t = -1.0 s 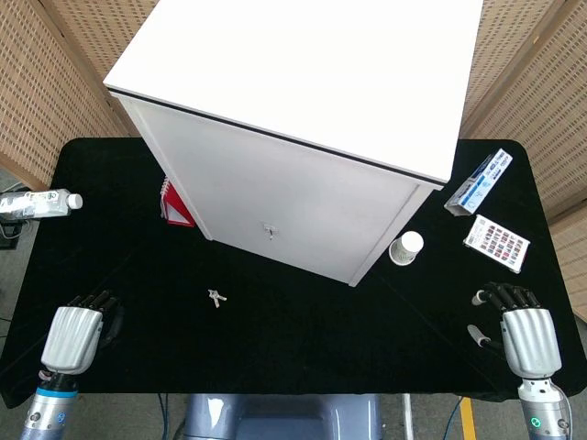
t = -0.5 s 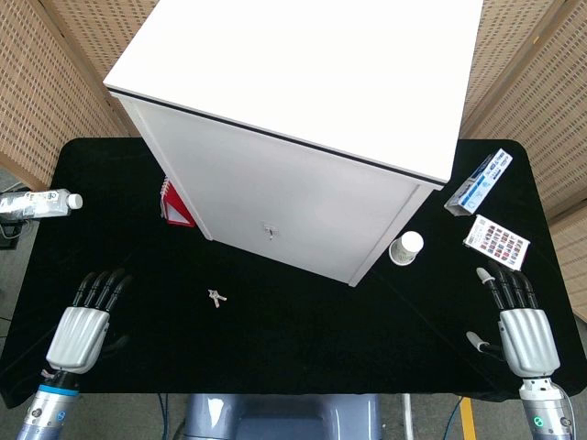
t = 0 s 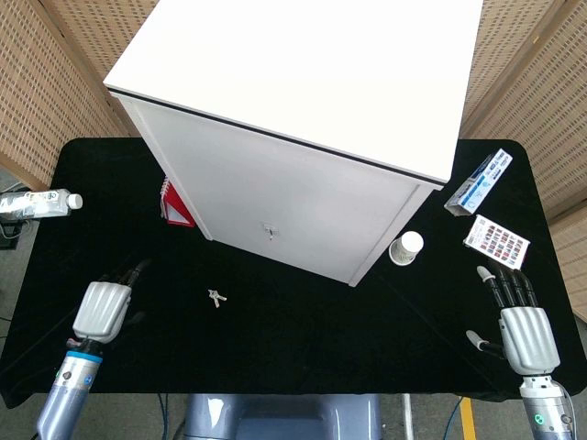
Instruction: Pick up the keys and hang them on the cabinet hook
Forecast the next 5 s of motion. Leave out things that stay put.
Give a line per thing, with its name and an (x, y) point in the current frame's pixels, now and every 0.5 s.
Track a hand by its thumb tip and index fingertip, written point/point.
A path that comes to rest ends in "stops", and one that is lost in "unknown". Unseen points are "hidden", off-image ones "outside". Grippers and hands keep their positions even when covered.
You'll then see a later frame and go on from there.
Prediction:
silver keys on a ring: (216, 298) (216, 298) (216, 298) (216, 298) (216, 298) (216, 298) (216, 298) (216, 297) (216, 293) (219, 286) hidden
left robot hand: (142, 314)/(149, 262) (179, 291)/(182, 278) (196, 291)/(199, 280) (205, 293)/(206, 285) (209, 292)/(210, 286) (210, 293)/(211, 287) (211, 293)/(212, 288) (212, 293)/(212, 288) (213, 288)/(214, 284) (222, 277)/(224, 271) (238, 264)/(241, 259)

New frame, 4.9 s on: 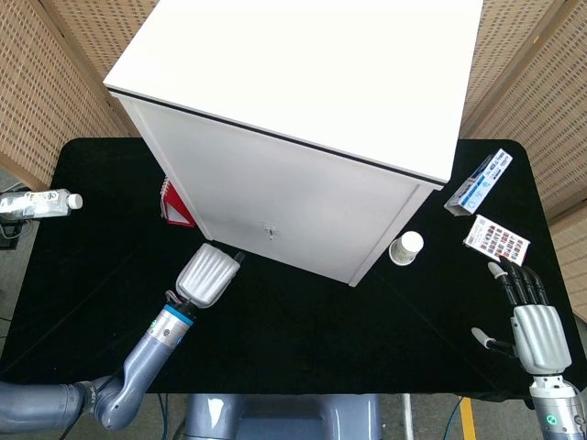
left robot hand: (235, 266)/(238, 260) (250, 259)/(253, 254) (262, 251)/(265, 247) (268, 243)/(272, 240) (271, 240)/(276, 237) (276, 240)/(281, 237) (275, 238)/(280, 235) (276, 239)/(282, 235) (277, 246)/(284, 233) (272, 254)/(279, 236) (192, 292)/(197, 251)

